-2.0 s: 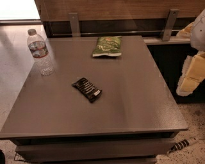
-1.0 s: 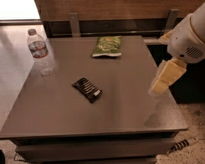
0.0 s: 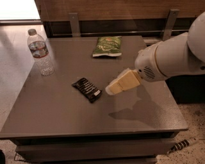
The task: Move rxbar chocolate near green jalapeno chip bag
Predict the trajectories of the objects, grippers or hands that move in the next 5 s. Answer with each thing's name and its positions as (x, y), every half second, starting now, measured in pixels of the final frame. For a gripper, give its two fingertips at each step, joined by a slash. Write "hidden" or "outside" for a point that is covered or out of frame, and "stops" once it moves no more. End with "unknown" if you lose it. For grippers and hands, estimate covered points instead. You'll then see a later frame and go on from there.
robot gripper with yellow fingers: (109, 91)/(140, 52) (107, 86)/(140, 48) (101, 86)/(134, 50) (90, 92)/(122, 60) (79, 99)/(111, 70) (73, 101)/(107, 73) (66, 103)/(102, 76) (72, 97)/(102, 76) (74, 93)/(100, 77) (82, 87)/(94, 79) (82, 87)/(94, 79)

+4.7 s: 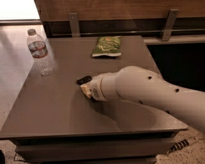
black rxbar chocolate bar: (90, 88) (90, 89) (90, 89) (96, 82) (114, 63) (134, 44) (146, 33) (148, 31) (143, 40) (138, 50) (135, 54)
robot gripper with yellow fingers: (82, 87)/(94, 79) (82, 87)/(93, 79) (82, 87)/(93, 79) (88, 80)/(99, 73) (107, 61)/(117, 53) (126, 41)/(135, 35) (137, 30)/(146, 24) (141, 28)/(148, 23) (136, 37)/(143, 33) (132, 47)/(138, 42) (130, 51)/(136, 46)

